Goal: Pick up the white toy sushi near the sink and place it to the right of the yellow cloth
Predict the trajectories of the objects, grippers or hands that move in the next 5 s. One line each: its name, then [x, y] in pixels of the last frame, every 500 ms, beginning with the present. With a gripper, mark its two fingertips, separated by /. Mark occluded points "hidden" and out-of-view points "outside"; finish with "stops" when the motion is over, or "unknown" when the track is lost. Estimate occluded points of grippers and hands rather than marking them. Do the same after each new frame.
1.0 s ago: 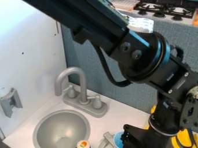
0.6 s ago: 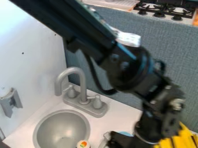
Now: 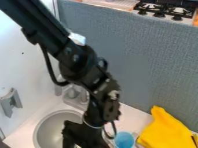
white toy sushi: [83, 146] hidden hidden [83, 146] [83, 146] [83, 146] [117, 134] [161, 129] hidden hidden hidden
black robot gripper: outside outside outside [68, 145]/[87, 147] [73, 146]/[90, 147] [76, 147]/[89, 147] [109, 137]/[122, 146] [151, 131]/[165, 143] outside outside outside

